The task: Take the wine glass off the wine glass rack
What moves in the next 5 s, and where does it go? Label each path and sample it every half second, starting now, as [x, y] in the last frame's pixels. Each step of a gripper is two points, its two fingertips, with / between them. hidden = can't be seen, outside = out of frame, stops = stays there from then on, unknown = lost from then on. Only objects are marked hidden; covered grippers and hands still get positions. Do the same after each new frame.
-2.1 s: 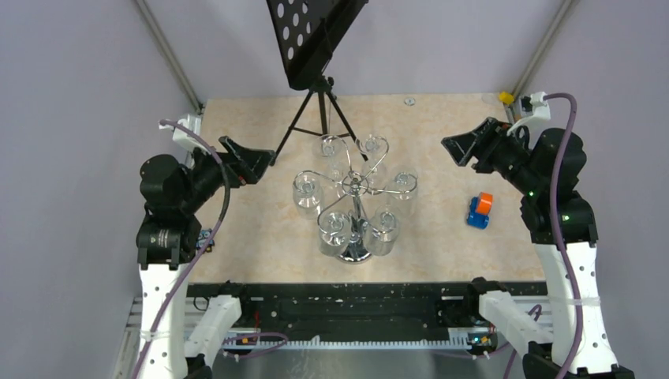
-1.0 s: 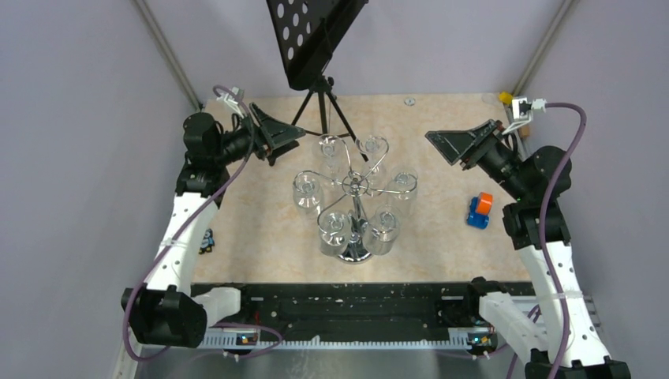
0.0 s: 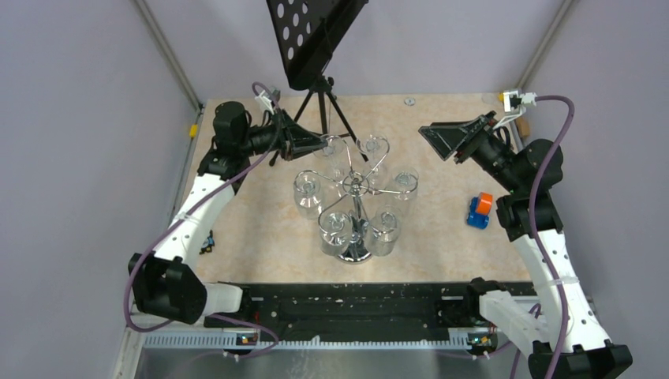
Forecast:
clear wine glass: [333, 160] [333, 160] [332, 160] [324, 155] [323, 151] [329, 147] [337, 149] [333, 159] [313, 152] [300, 138] [305, 128]
robot's left gripper: [326, 142]/[326, 141] [325, 142]/[326, 140] [320, 144]/[322, 141] [319, 141]/[319, 141] [318, 136]/[318, 136] [320, 128]/[320, 128] [330, 133]/[330, 133] [326, 147]/[326, 147] [307, 141]/[307, 141] [289, 123]/[289, 123] [291, 112]/[291, 112]
robot's right gripper: [421, 127]/[430, 124] [420, 128]/[430, 125] [420, 129]/[429, 125] [420, 129]/[429, 126] [419, 129]/[428, 126] [419, 129]/[428, 127] [418, 129]/[427, 127] [417, 130]/[425, 129] [410, 134]/[420, 131] [376, 140]/[384, 125] [349, 144]/[354, 110]

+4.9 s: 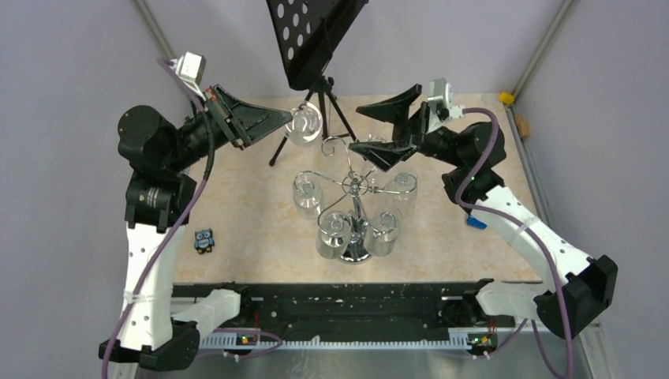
clear wine glass: [303, 128] [319, 127] [327, 129] [335, 121] [366, 96] [410, 84] [407, 84] [401, 85] [398, 86] [399, 92] [369, 66]
robot's left gripper: [290, 112]/[290, 112] [304, 113]/[304, 113] [317, 116]/[317, 116] [316, 113]/[315, 111] [303, 103]/[300, 102] [334, 104]/[329, 98] [361, 108]/[355, 101] [365, 98]/[363, 94] [368, 94]/[367, 93] [368, 95]/[368, 94] [359, 82]/[359, 81]
robot's right gripper: [350, 145]/[356, 112] [326, 149]/[326, 122] [321, 136]/[321, 129] [320, 124]/[320, 123] [365, 81]/[366, 81] [444, 60]/[444, 60] [429, 63]/[429, 63] [422, 64]/[422, 64] [421, 65]/[421, 65] [420, 67]/[419, 68] [421, 75]/[419, 75]

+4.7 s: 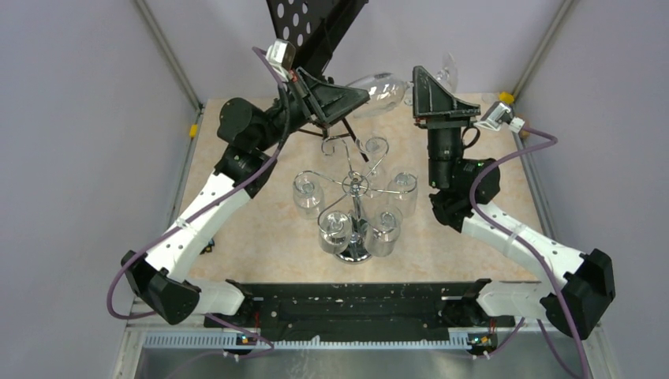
clear wine glass: [397, 89] [354, 53] [292, 62] hidden hidden hidden [253, 181] [255, 176] stops
robot's left gripper: [368, 92]/[367, 92] [347, 75]/[347, 75] [260, 76]/[260, 76] [235, 135]/[236, 135] [245, 154]/[247, 154] [245, 176]/[246, 176] [259, 169]/[260, 168] [262, 163]/[263, 163] [251, 154]/[265, 150] [245, 131]/[273, 124] [267, 139]/[290, 133]
robot's right gripper: [419, 68]/[417, 70] [425, 84]/[423, 80] [433, 99]/[435, 92] [431, 99]/[437, 94] [400, 103]/[417, 101] [405, 116]/[425, 115] [416, 119]/[438, 121] [423, 121]/[446, 122] [401, 127]/[424, 125] [379, 123]/[402, 119] [383, 125]/[399, 124]

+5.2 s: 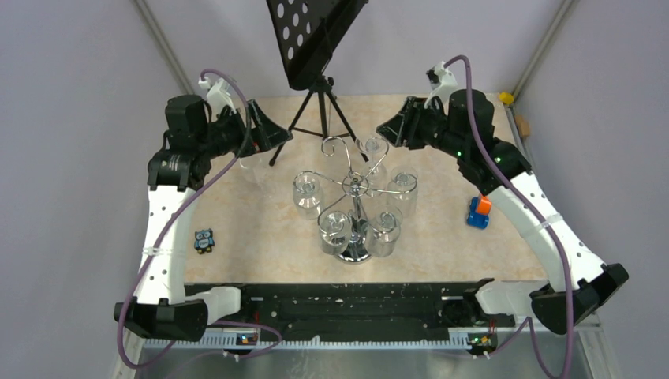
clear wine glass: [373, 161] [373, 161] [374, 159] [373, 157] [373, 150] [376, 148] [378, 153] [373, 152] [362, 145] [356, 130] [357, 115]
robot's left gripper: [269, 139]/[291, 133] [268, 140]/[290, 134] [261, 144]/[286, 139] [260, 144]/[285, 139] [260, 144]/[285, 138] [260, 144]/[285, 138] [257, 143]/[282, 137] [254, 140]/[281, 135] [252, 140]/[278, 135] [257, 133]/[282, 132] [314, 111]/[336, 134]
robot's right gripper: [379, 128]/[390, 128] [371, 133]/[377, 133] [368, 132]/[373, 132] [362, 137]/[365, 137] [369, 132]/[369, 132] [378, 125]/[378, 125] [382, 130]/[382, 130] [371, 139]/[371, 139] [358, 129]/[358, 129] [359, 109]/[359, 109] [364, 94]/[364, 94]

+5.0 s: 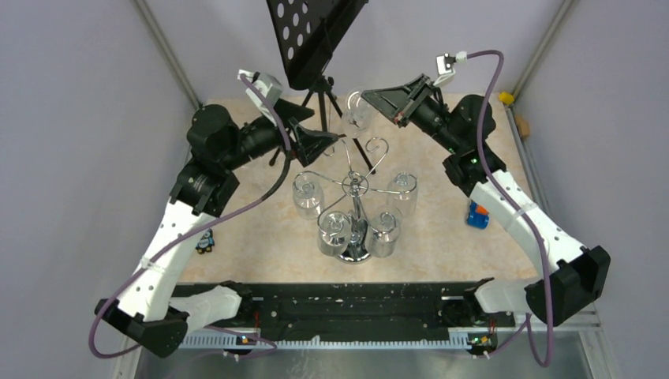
clear wine glass: [358, 114] [371, 101] [370, 105] [372, 107] [368, 97] [346, 80] [338, 78] [341, 80] [343, 79] [345, 76] [349, 70]
robot's left gripper: [315, 111]/[336, 134] [356, 94]/[370, 132] [379, 102]/[383, 119] [383, 108]/[383, 109] [382, 94]/[383, 95] [344, 57]/[345, 58] [327, 52]/[327, 53] [332, 56]/[332, 57] [331, 61]/[331, 62] [333, 59]/[333, 63] [347, 56]/[346, 92]
robot's right gripper: [364, 94]/[364, 94] [379, 84]/[379, 84] [377, 89]/[377, 89] [377, 89]/[377, 90] [395, 89]/[399, 93] [402, 102]/[403, 101] [398, 111]/[390, 103] [387, 114]/[381, 108] [385, 109]/[379, 104] [386, 106]/[386, 106] [386, 95]/[386, 95]

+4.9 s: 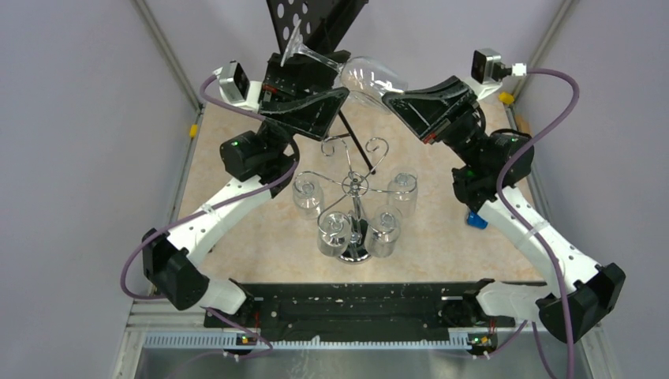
clear wine glass: [348, 70] [380, 76] [432, 84] [449, 145] [446, 172] [441, 173] stops
robot's left gripper: [348, 55]/[345, 90] [347, 76]/[355, 108] [303, 83]/[335, 102] [259, 118]/[294, 118] [247, 140]/[277, 130] [250, 148]/[280, 137] [248, 146]/[279, 138] [249, 145]/[279, 139] [258, 144]/[286, 141] stops
robot's right gripper: [386, 96]/[386, 96] [414, 80]/[414, 80] [442, 80]/[442, 80] [447, 142]/[447, 142] [440, 164]/[440, 164] [437, 163]/[442, 163] [438, 153]/[449, 153] [434, 125]/[452, 127] [417, 138]/[430, 140] [410, 160]/[417, 164] [408, 165]/[411, 168]

